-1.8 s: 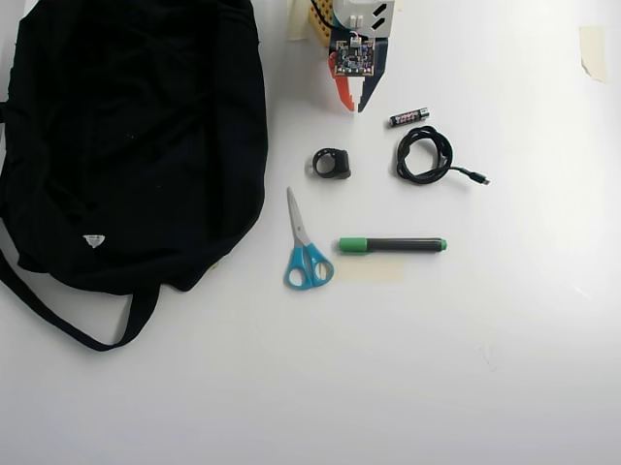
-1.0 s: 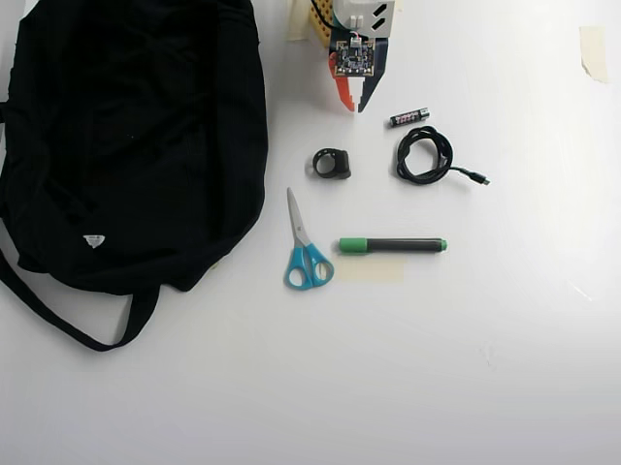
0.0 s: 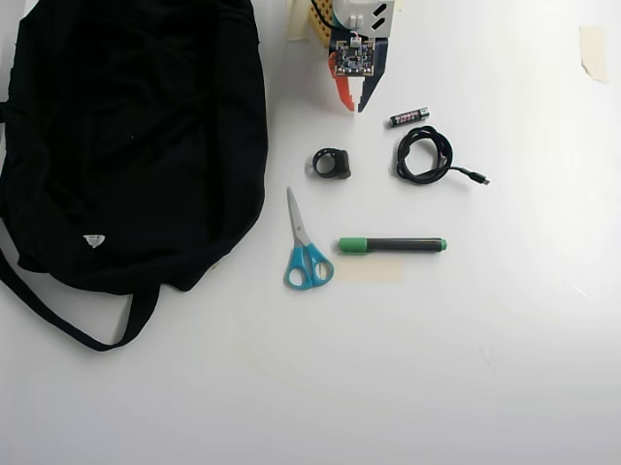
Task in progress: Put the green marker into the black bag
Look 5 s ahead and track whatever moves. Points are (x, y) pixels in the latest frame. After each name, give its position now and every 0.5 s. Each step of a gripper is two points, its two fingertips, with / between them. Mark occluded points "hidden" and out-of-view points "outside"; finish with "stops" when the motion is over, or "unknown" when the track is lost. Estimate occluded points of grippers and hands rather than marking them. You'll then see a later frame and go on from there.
gripper: (359, 113)/(359, 113) (358, 113)/(358, 113) (359, 116)/(359, 116) (362, 136)/(362, 136) (370, 146)/(369, 146) (377, 172)/(377, 172) (386, 209)/(386, 209) (396, 250)/(396, 250) (404, 284)/(404, 284) (405, 288)/(405, 288) (410, 289)/(410, 289)

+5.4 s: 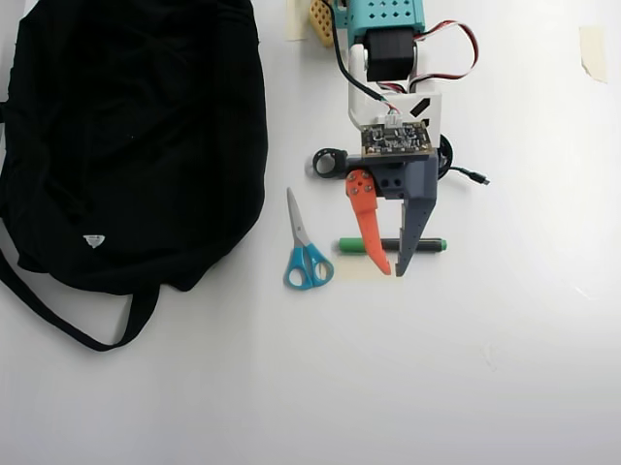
gripper: (398, 280)/(398, 280) (404, 242)/(404, 242) (399, 221)/(399, 221) (400, 212)/(400, 212) (401, 212)/(401, 212) (402, 212)/(402, 212) (397, 218)/(397, 218) (395, 225)/(395, 225) (396, 230)/(396, 230) (398, 236)/(398, 236) (399, 231)/(399, 231)

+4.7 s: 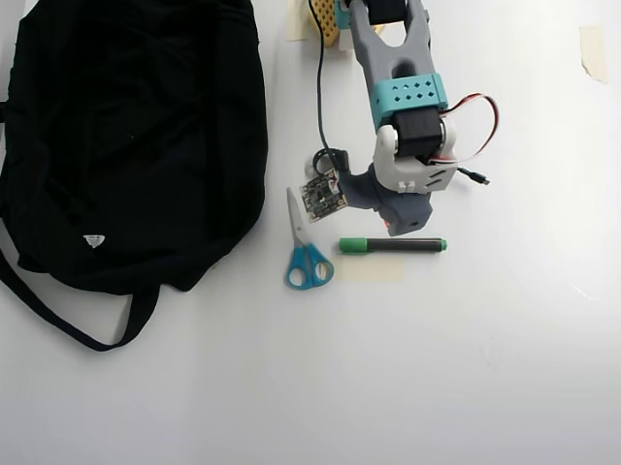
gripper: (399, 236)/(399, 236) (400, 241)/(400, 241) (402, 249)/(401, 249) (401, 250)/(365, 250) (398, 252)/(361, 252) (396, 272)/(359, 270) (388, 277)/(352, 275) (387, 269)/(351, 267) (402, 280)/(365, 280) (403, 276)/(367, 276) (400, 264)/(365, 264)

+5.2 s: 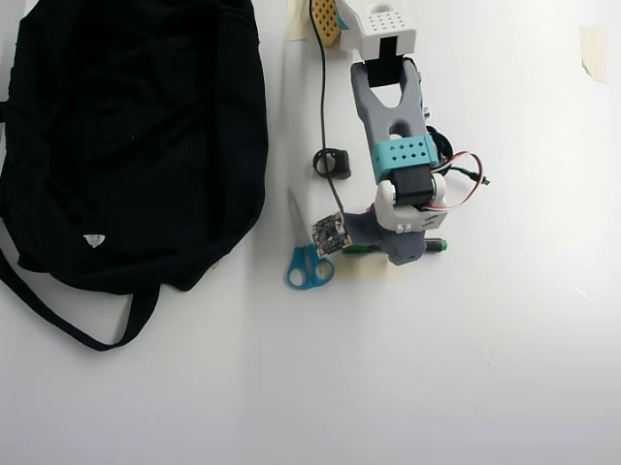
gripper: (400, 264)/(365, 264) (399, 263)/(365, 263) (399, 263)/(365, 263) (399, 263)/(365, 263) (398, 263)/(364, 262) (397, 262)/(363, 262) (395, 261)/(361, 261) (392, 263)/(371, 262) (389, 251)/(369, 251) (388, 248)/(369, 248) (388, 246)/(368, 245)

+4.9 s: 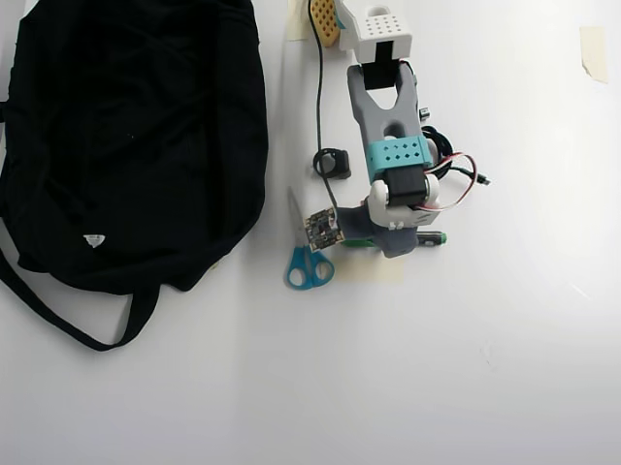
green marker: (393, 239) (392, 235) (392, 230) (393, 231) (393, 231) (397, 231) (402, 227) (405, 227) (406, 219) (402, 210) (397, 200)
gripper: (388, 246)/(368, 246) (387, 243)/(368, 242) (387, 241)/(373, 241) (386, 241)/(378, 240) (387, 240)/(380, 240) (390, 240)/(384, 240) (400, 239)/(394, 239) (403, 243)/(397, 243) (408, 241)/(401, 242) (408, 231)/(402, 233) (397, 220)/(391, 223)

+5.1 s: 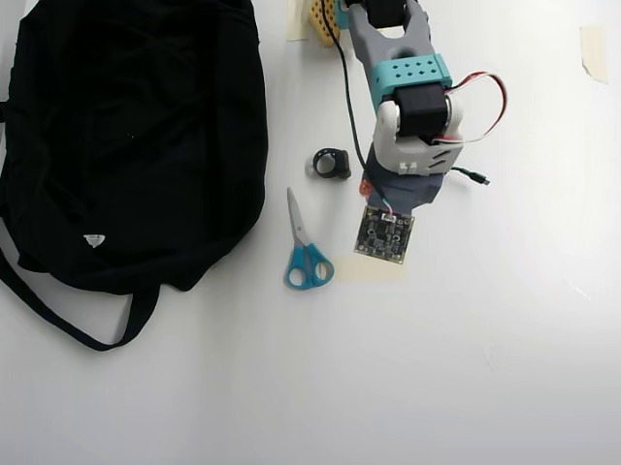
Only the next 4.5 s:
green marker: (396, 199) (393, 166) (371, 135) (334, 114) (289, 90) (224, 50) (164, 30) (158, 55) (153, 79) (149, 94)
gripper: (396, 216)/(390, 219) (395, 187)/(389, 191) (381, 156)/(374, 159) (335, 142)/(328, 144) (288, 117)/(281, 117) (214, 69)/(208, 65) (139, 53)/(133, 48) (129, 67)/(104, 43) (229, 153)/(229, 153) (322, 136)/(322, 136)

